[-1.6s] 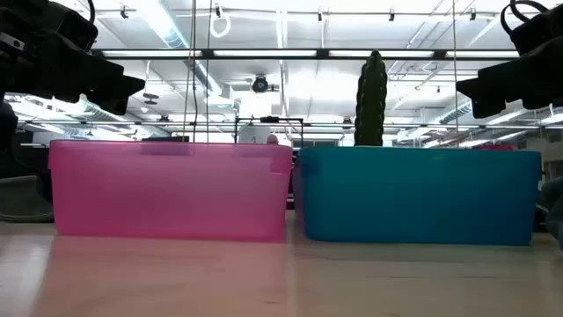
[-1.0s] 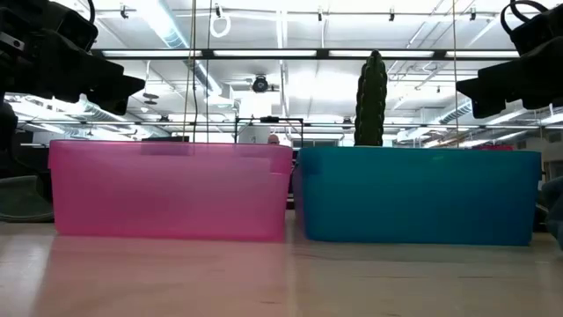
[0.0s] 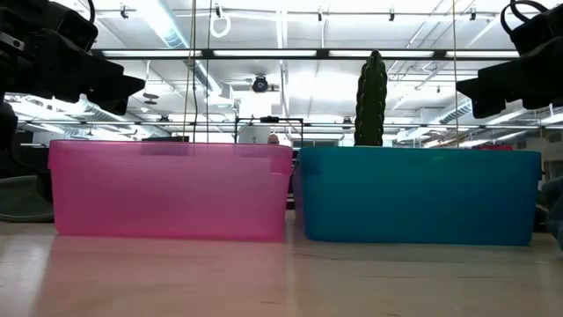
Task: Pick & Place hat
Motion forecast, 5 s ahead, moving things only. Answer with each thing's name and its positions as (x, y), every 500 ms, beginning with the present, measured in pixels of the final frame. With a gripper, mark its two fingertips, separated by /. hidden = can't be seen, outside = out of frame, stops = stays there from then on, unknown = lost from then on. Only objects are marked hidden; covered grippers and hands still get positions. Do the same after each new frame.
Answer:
robot's right gripper: (478, 77)/(456, 87) (478, 77)/(456, 87) (478, 77)/(456, 87) (477, 77)/(456, 87) (478, 77)/(456, 87) (478, 77)/(456, 87) (476, 55)/(455, 67) outside outside outside outside

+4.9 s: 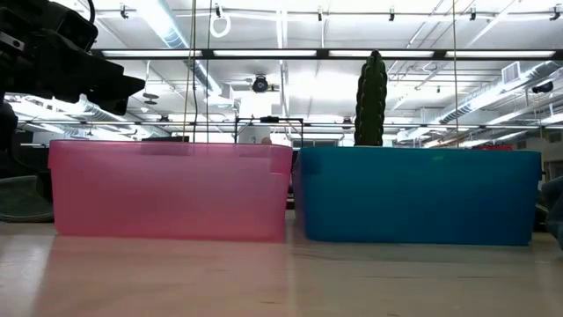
robot's right gripper: outside outside outside (496, 99)/(496, 103) (495, 157)/(495, 162) (489, 171)/(490, 177) (468, 166)/(471, 173) (444, 157)/(449, 166) (480, 176)/(486, 180) (489, 200)/(494, 202) (493, 194)/(495, 198)

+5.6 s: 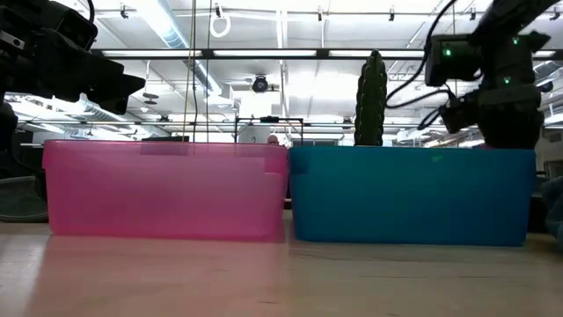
black cap: (501, 199) (465, 169) (429, 140) (404, 129) (427, 191) (427, 201) (427, 205) stops
blue-gray cap: (556, 210) (556, 210) (556, 210) (556, 210) (556, 210) (556, 210) (556, 210) (556, 210) (556, 210) (556, 210) (556, 194)
robot's right gripper: (511, 180)/(511, 180) (467, 103)/(467, 103) (425, 75)/(425, 75) (383, 92)/(383, 92) (371, 120)/(370, 123) (390, 105)/(383, 115) (413, 68)/(405, 80) outside/(529, 14) outside outside outside

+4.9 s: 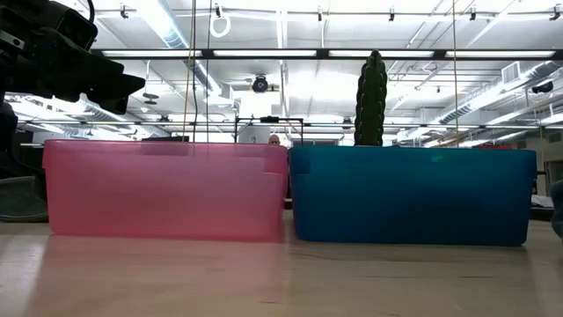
blue-gray cap: (560, 208) (537, 137) (389, 9) (360, 33) (377, 67) (371, 78) (362, 85) (343, 70) (313, 77) (283, 84) (240, 69)
robot's left gripper: (143, 81)/(121, 69) (144, 69)/(123, 55) (142, 15)/outside outside outside outside (355, 26)/(360, 30) (354, 39)/(360, 39) (349, 52)/(349, 52) (291, 60)/(291, 60) (245, 48)/(245, 48)
robot's right gripper: outside outside outside (380, 18)/(380, 18) (398, 50)/(398, 50) (390, 53)/(390, 53) (385, 71)/(385, 71) (377, 48)/(377, 48) (379, 47)/(376, 46) (411, 22)/(391, 21) outside

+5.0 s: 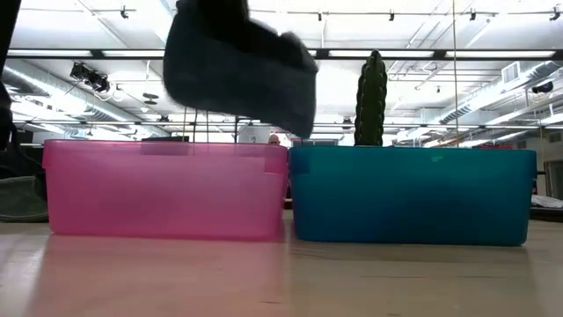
pink plastic bin: (165, 190) (166, 190) (171, 190) (175, 190) stops
blue plastic bin: (412, 195) (413, 195) (417, 195) (421, 195) stops
black cap: (427, 206) (428, 206) (432, 206) (436, 206) stops
blue-gray cap: (240, 69) (201, 71) (201, 117) (202, 162) (199, 187) (193, 197) (186, 208) stops
robot's left gripper: (245, 48)/(245, 48) (206, 53)/(205, 53) (212, 99)/(212, 99) (210, 108)/(204, 104) (213, 111)/(202, 104) (187, 89)/(180, 78) (176, 53)/(166, 40) (172, 55)/(165, 50) (148, 4)/(142, 2) (158, 8)/(157, 12) outside

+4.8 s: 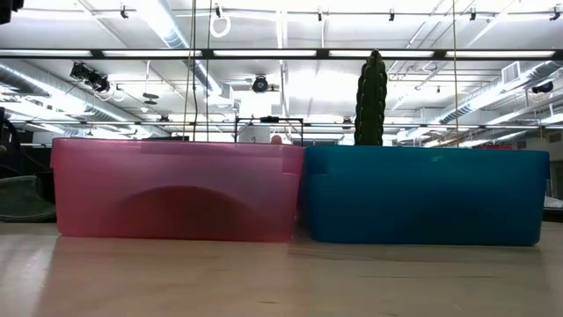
pink plastic bin: (177, 190) (177, 190) (177, 190) (177, 190) (177, 190) (177, 190) (180, 190) (197, 191) (217, 192) stops
blue plastic bin: (423, 195) (423, 195) (423, 195) (423, 195) (423, 195) (423, 195) (426, 196) (442, 197) (460, 197) stops
black cap: (438, 206) (438, 206) (438, 206) (438, 206) (438, 206) (438, 206) (441, 206) (457, 208) (475, 210) stops
blue-gray cap: (186, 208) (186, 208) (186, 208) (186, 208) (186, 208) (186, 208) (189, 208) (204, 210) (223, 211) stops
gray-green cap: (24, 195) (24, 195) (24, 195) (24, 195) (24, 195) (24, 195) (26, 196) (38, 199) stops
robot's left gripper: outside outside outside (124, 56)/(121, 52) (107, 92)/(102, 90) (116, 131)/(108, 130) (89, 187)/(66, 187) (94, 221)/(80, 222) (82, 214)/(82, 214) (107, 148)/(107, 148) (104, 177)/(99, 180)

